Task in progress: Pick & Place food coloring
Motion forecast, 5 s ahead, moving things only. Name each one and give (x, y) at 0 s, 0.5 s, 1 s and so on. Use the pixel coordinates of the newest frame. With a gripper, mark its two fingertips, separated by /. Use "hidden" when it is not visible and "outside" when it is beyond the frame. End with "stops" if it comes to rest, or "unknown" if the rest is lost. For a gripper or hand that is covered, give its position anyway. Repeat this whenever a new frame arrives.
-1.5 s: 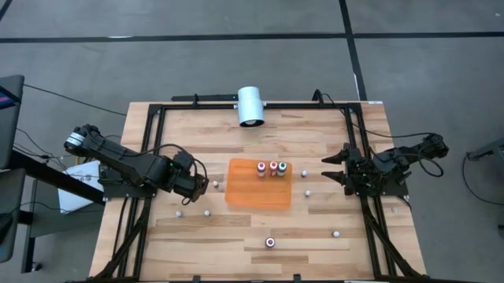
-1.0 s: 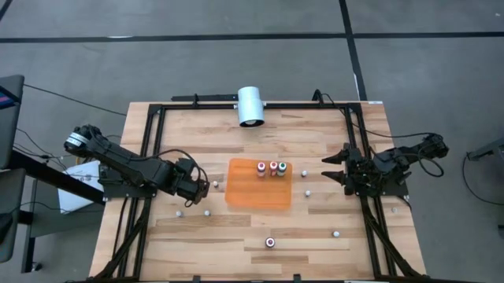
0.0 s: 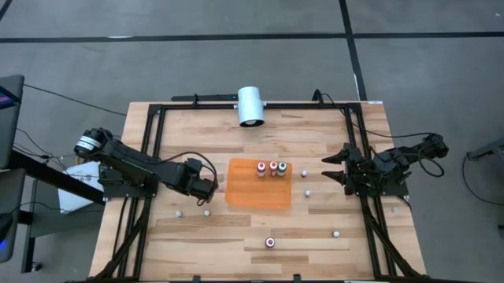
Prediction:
blue food coloring bottle: hidden hidden hidden hidden hidden hidden hidden hidden (232, 185) (242, 176) hidden
robot's left gripper: (188, 180)/(203, 185) (188, 180)/(203, 185) (189, 180)/(202, 185) (191, 181)/(200, 184) (193, 180)/(199, 181) (193, 179)/(199, 182) (193, 179)/(199, 181) (202, 170)/(207, 174) (228, 171)/(232, 176) (237, 164)/(241, 169) (250, 164)/(254, 169)

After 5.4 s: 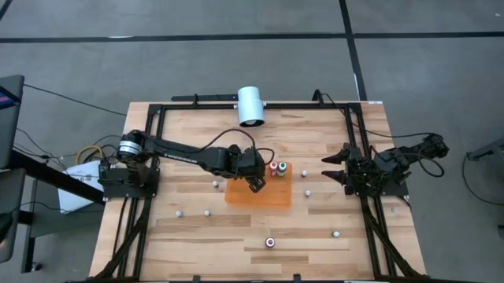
robot's left gripper: (253, 165)/(257, 170) (254, 164)/(258, 168) (252, 162)/(256, 166) (250, 163)/(255, 168) (252, 163)/(257, 167) (252, 163)/(256, 168) (252, 163)/(256, 167) (250, 161)/(257, 168) (246, 153)/(254, 161) (245, 170)/(252, 178) (239, 182)/(247, 190)

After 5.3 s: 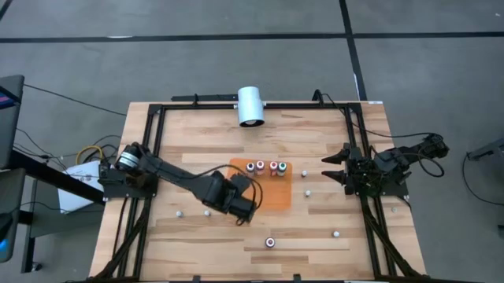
robot's left gripper: (233, 190)/(240, 199) (220, 200)/(227, 208) (209, 184)/(218, 191) (212, 172)/(221, 179) (209, 168)/(218, 175) (198, 172)/(207, 177) (199, 173)/(207, 179) (199, 173)/(207, 179) (217, 171)/(222, 178) (209, 169)/(213, 176) (203, 172)/(203, 180)
robot's right gripper: (321, 172)/(321, 161) (322, 172)/(321, 161) (322, 172)/(321, 161) (322, 172)/(321, 161) (322, 172)/(321, 161) (321, 170)/(322, 159) (321, 169)/(322, 158) (322, 168)/(322, 158) (320, 170)/(319, 158) (310, 174)/(310, 161) (292, 194)/(290, 179)

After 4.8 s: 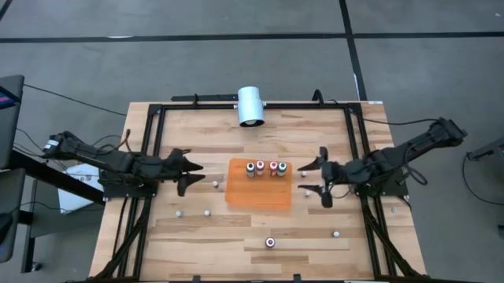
purple food coloring bottle: (270, 243) (270, 243) (270, 243) (270, 243) (270, 243) (270, 244) (269, 242) (268, 240) (265, 235) stops
robot's left gripper: (204, 168)/(206, 176) (202, 182)/(201, 191) (196, 194)/(193, 205) (191, 201)/(186, 212) stops
robot's right gripper: (298, 186)/(298, 171) (287, 212)/(283, 197) (277, 238)/(273, 223) (278, 252)/(274, 237) (275, 246)/(273, 231) (275, 251)/(273, 237) (271, 251)/(271, 237) (269, 248)/(268, 235) (263, 242)/(265, 230) stops

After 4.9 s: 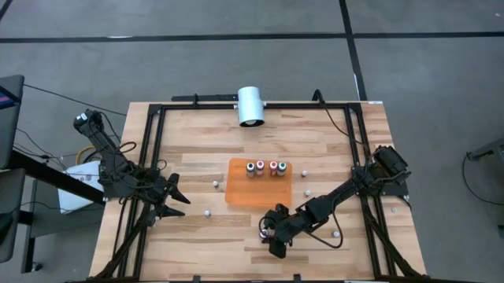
purple food coloring bottle: (265, 233) (263, 233) (262, 232) (256, 235) (250, 231) (240, 208) (235, 179) (237, 174) (237, 174) (237, 172) hidden
robot's right gripper: (262, 241)/(264, 229) (261, 235)/(262, 228) (261, 236)/(263, 229) (255, 242)/(256, 235) (251, 239)/(252, 232) (236, 214)/(238, 207) (234, 184)/(237, 177) (235, 177)/(238, 170) (236, 180)/(239, 174) (236, 175)/(240, 168) (236, 180)/(239, 174)

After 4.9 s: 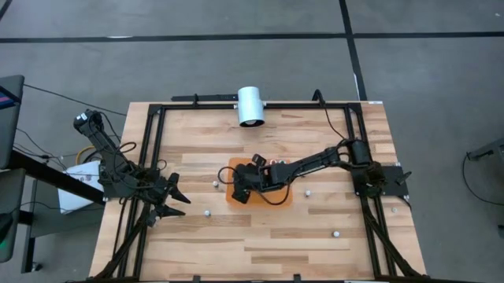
robot's right gripper: (237, 179)/(241, 173) (235, 176)/(238, 170) (235, 177)/(239, 170) (234, 178)/(239, 169) (234, 178)/(239, 169) (233, 176)/(238, 167) (231, 172)/(237, 163) (235, 189)/(238, 179) (236, 200)/(238, 193) (236, 187)/(238, 183) (238, 187)/(239, 183)

